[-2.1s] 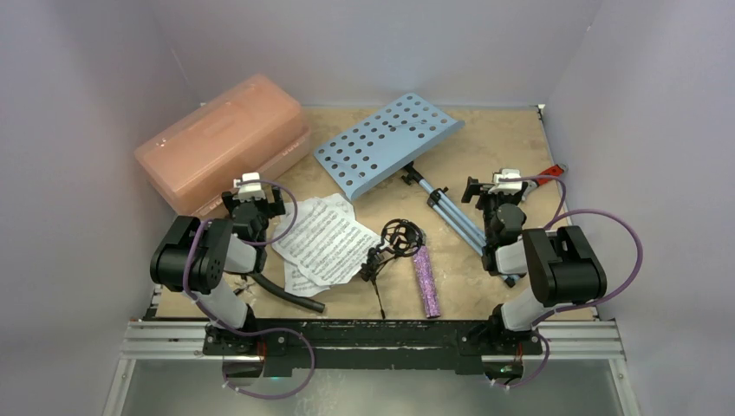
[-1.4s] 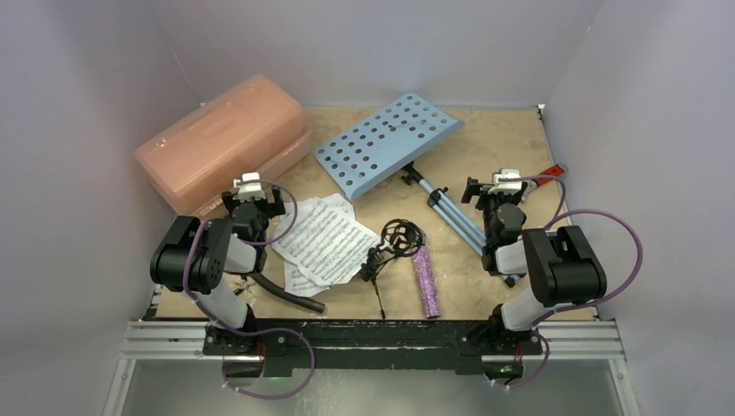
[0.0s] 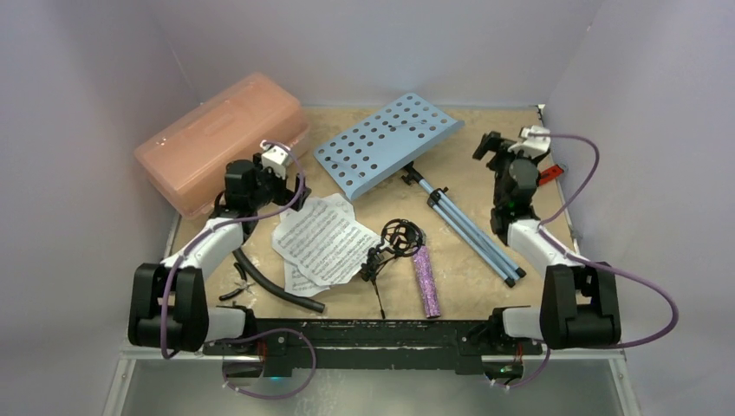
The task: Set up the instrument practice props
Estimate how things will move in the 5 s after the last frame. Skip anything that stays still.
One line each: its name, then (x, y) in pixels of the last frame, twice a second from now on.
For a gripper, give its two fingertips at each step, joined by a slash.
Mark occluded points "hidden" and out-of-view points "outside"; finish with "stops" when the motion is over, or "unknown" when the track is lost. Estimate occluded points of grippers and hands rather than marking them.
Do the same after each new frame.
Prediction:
blue music stand: (408, 168) (408, 168) (408, 168) (408, 168) (408, 168) (408, 168) (408, 168) (408, 168) (415, 153) (415, 137) (409, 123)
left gripper: (261, 157)/(307, 186) (214, 116)/(282, 134) (243, 122)/(286, 146) (257, 126)/(288, 151) (245, 124)/(286, 146) (244, 126)/(284, 148) (241, 126)/(283, 148) (239, 127)/(281, 148) (242, 126)/(285, 146) (247, 122)/(291, 143) (252, 101)/(295, 125)
right gripper: (477, 152)/(519, 154) (480, 125)/(512, 140) (462, 135)/(490, 152) (440, 141)/(463, 160) (417, 140)/(433, 161) (409, 140)/(423, 158) (411, 140)/(418, 148) (411, 140)/(418, 147) (421, 125)/(428, 133) (425, 111)/(432, 119) (426, 102)/(433, 109)

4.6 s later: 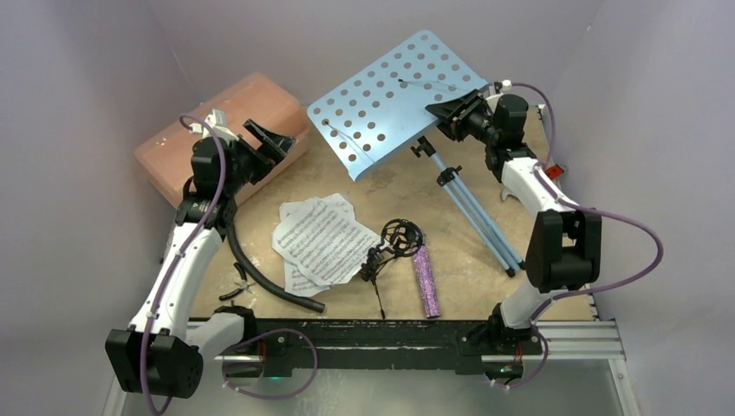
blue music stand: (415, 133) (407, 118) (401, 117) (395, 115) (390, 113) (390, 111) (390, 109) (389, 108) (392, 107) (393, 104) (384, 102)
left gripper: (248, 121)/(293, 141) (254, 93)/(295, 119) (267, 94)/(295, 112) (280, 96)/(294, 106) (291, 97)/(294, 101) (291, 99)/(295, 103) (292, 100)/(295, 105) (292, 100)/(296, 105) (296, 90)/(299, 94) (299, 74)/(302, 78) (294, 68)/(297, 72)
right gripper: (426, 107)/(433, 115) (426, 100)/(433, 107) (422, 98)/(428, 104) (417, 95)/(423, 102) (414, 93)/(419, 100) (415, 91)/(421, 97) (416, 88)/(422, 95) (417, 89)/(423, 95) (418, 90)/(424, 97) (424, 95)/(435, 108) (438, 118)/(459, 145)

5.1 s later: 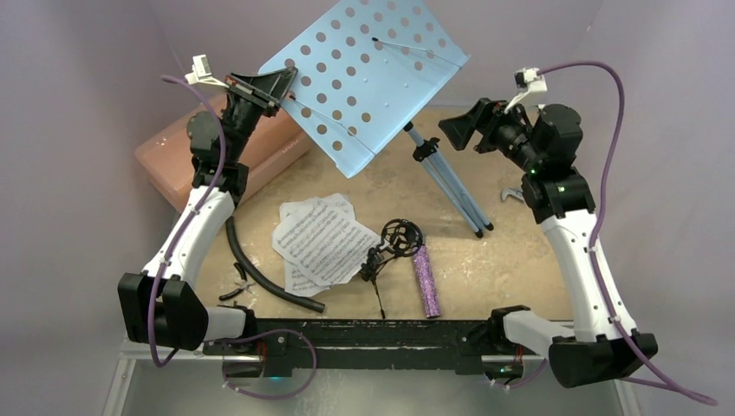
blue music stand: (384, 102) (384, 102) (383, 102) (380, 101) (382, 101) (381, 101) (381, 101) (392, 110) (411, 118) (412, 106) (433, 93)
left gripper: (294, 68)/(297, 72) (294, 67)/(297, 72) (294, 67)/(297, 71) (292, 68)/(295, 72) (294, 66)/(297, 71) (293, 61)/(297, 66) (292, 56)/(296, 62) (284, 50)/(294, 61) (287, 71)/(296, 76) (321, 123)/(373, 144) (386, 150)/(422, 180)
right gripper: (439, 122)/(458, 148) (420, 131)/(434, 155) (402, 138)/(411, 162) (403, 127)/(413, 157) (402, 145)/(411, 169) (401, 139)/(411, 164) (400, 134)/(410, 159) (400, 136)/(414, 145) (410, 140)/(423, 141) (412, 133)/(426, 133) (424, 120)/(437, 120)

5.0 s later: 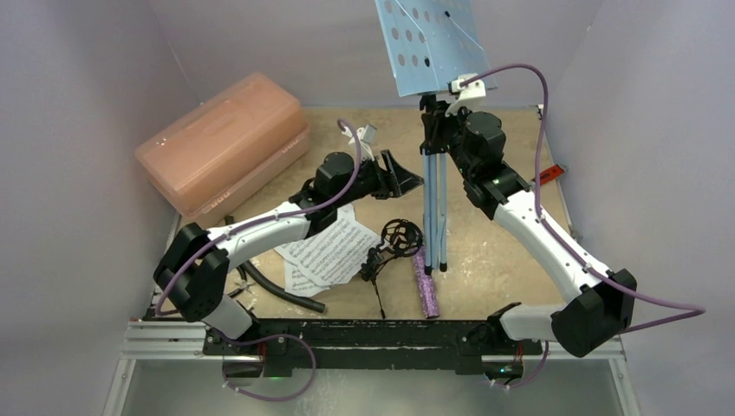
blue music stand: (433, 93) (435, 93) (438, 89) (443, 82) (444, 79) (442, 79) (444, 80) (447, 83) (453, 85) (459, 83) (462, 79)
left gripper: (387, 151)/(423, 180) (414, 167)/(431, 180) (430, 170)/(437, 175) (433, 159)/(438, 163) (426, 147)/(431, 151) (421, 144)/(425, 149) (414, 152)/(418, 159) (403, 165)/(408, 174) (405, 167)/(411, 174) (413, 165)/(419, 172) (418, 158)/(424, 166)
right gripper: (424, 120)/(438, 120) (425, 118)/(439, 118) (427, 113)/(441, 113) (431, 107)/(445, 106) (435, 105)/(448, 103) (437, 102)/(450, 100) (445, 95)/(459, 92) (459, 85)/(473, 81) (461, 95)/(475, 90) (462, 107)/(475, 101) (465, 110)/(479, 105)

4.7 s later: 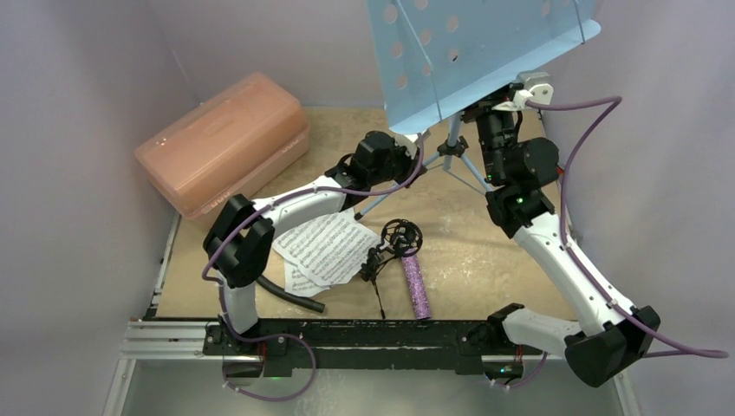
left gripper: (418, 163)/(425, 171) (418, 153)/(424, 161) (417, 143)/(423, 150) (415, 138)/(423, 147) (407, 131)/(420, 149) (397, 144)/(409, 161) (398, 151)/(409, 167) (399, 155)/(408, 169) (399, 156)/(406, 167) (399, 157)/(405, 165) (400, 152)/(405, 158)
right gripper: (463, 113)/(477, 106) (467, 108)/(482, 104) (471, 103)/(487, 102) (465, 116)/(480, 122) (442, 135)/(444, 163) (443, 134)/(445, 161) (444, 125)/(441, 155) (445, 122)/(441, 154) (447, 124)/(443, 157) (449, 127)/(445, 160) (445, 138)/(445, 165)

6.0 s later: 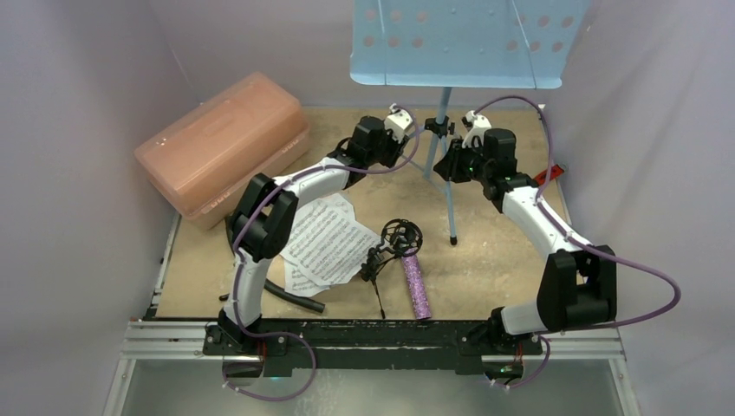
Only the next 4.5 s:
left gripper: (403, 134)/(409, 140) (392, 131)/(401, 141) (380, 129)/(392, 142) (355, 145)/(371, 162) (331, 174)/(348, 202) (315, 188)/(338, 219) (298, 195)/(322, 226) (287, 211)/(307, 236) (284, 221)/(307, 246) (279, 225)/(311, 252)
right gripper: (435, 168)/(444, 177) (431, 172)/(444, 183) (428, 176)/(444, 189) (432, 188)/(448, 202) (432, 202)/(450, 216) (429, 206)/(448, 220) (426, 208)/(446, 222) (423, 208)/(444, 222) stops

